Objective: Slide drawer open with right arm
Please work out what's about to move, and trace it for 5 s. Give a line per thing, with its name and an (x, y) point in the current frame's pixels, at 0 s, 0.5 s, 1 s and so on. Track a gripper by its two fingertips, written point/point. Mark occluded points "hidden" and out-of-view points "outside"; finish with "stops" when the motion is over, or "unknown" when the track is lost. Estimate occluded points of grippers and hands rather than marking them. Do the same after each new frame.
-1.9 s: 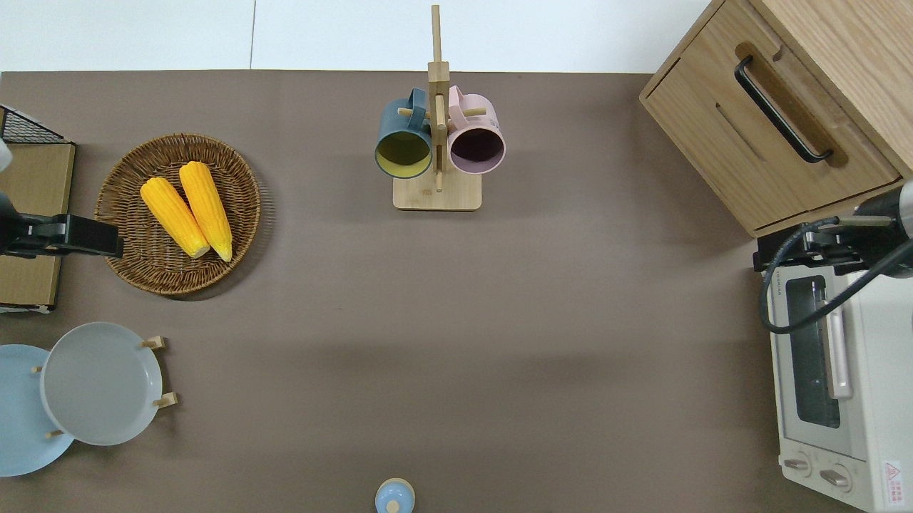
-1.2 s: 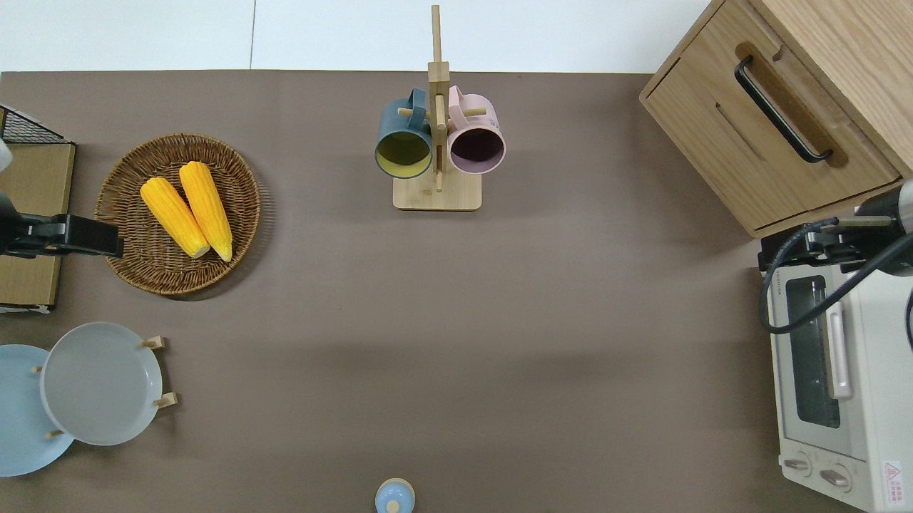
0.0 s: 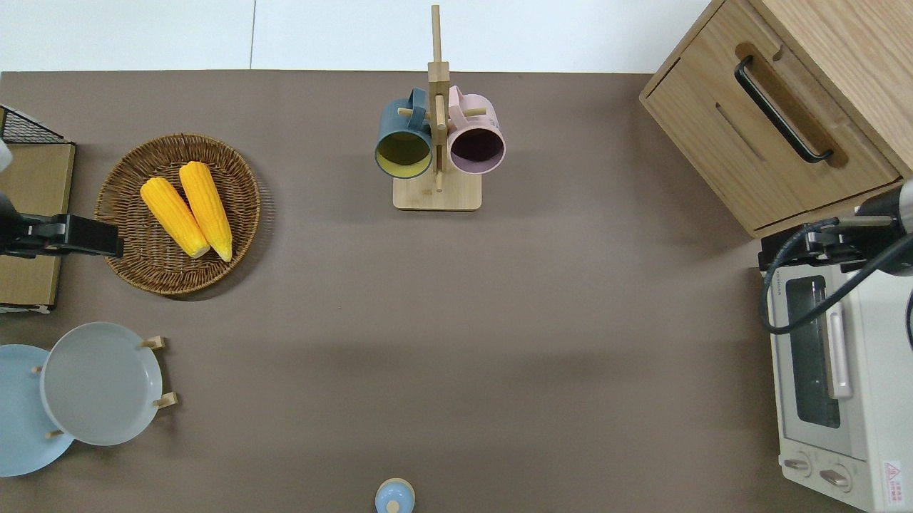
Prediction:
right gripper: (763, 247)/(759, 261) (766, 243)/(763, 257) (853, 189)/(844, 202) (882, 156)/(872, 168) (826, 131)/(820, 142) (798, 116)/(792, 125) (780, 109)/(773, 117) (788, 106)/(781, 115) (799, 102)/(791, 111) (796, 108)/(791, 115) (790, 114)/(785, 120)

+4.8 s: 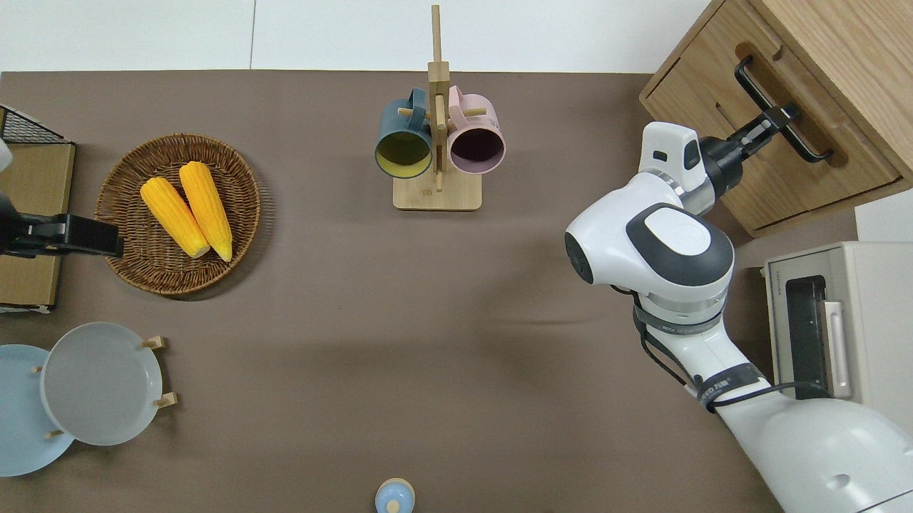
wooden drawer with black handle: (847, 71) (837, 77) (827, 83) (814, 91) (792, 104) (763, 122) (744, 134) (730, 141) (721, 146) (711, 151) (709, 152)
small green carton: hidden hidden hidden (811, 114) (788, 128) (757, 149) (736, 163) (721, 171) (710, 177) (700, 182) (698, 183)
right gripper: (795, 111)/(790, 117) (782, 119)/(778, 125) (770, 127)/(766, 133) (755, 137)/(751, 143) (727, 152)/(724, 158) (692, 174)/(689, 180) (668, 189)/(665, 195) (651, 198)/(649, 204) (639, 203)/(637, 209) (626, 208)/(624, 215) (606, 206)/(603, 213)

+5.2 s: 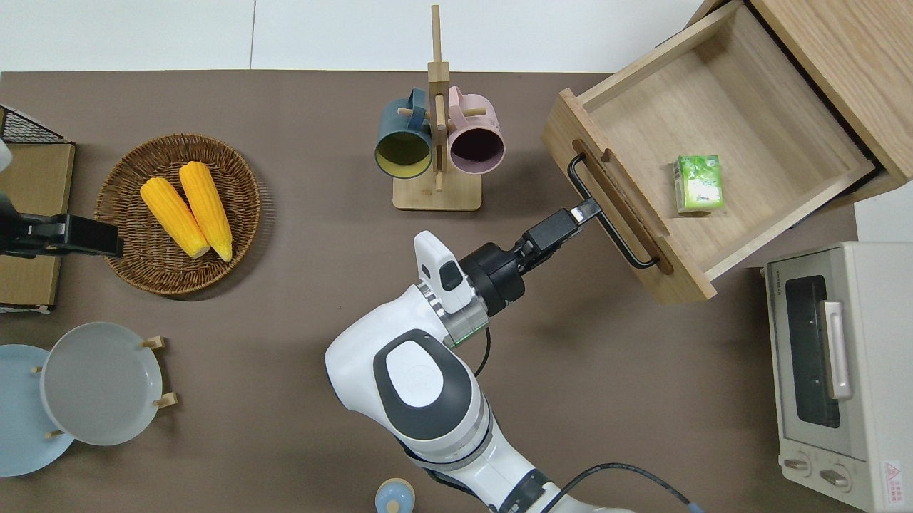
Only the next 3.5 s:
right gripper: (598, 205)/(595, 212) (607, 210)/(602, 217) (660, 224)/(652, 237) (622, 265)/(625, 282) (712, 248)/(715, 262) (786, 236)/(780, 253) (792, 229)/(786, 247) (781, 224)/(776, 241)

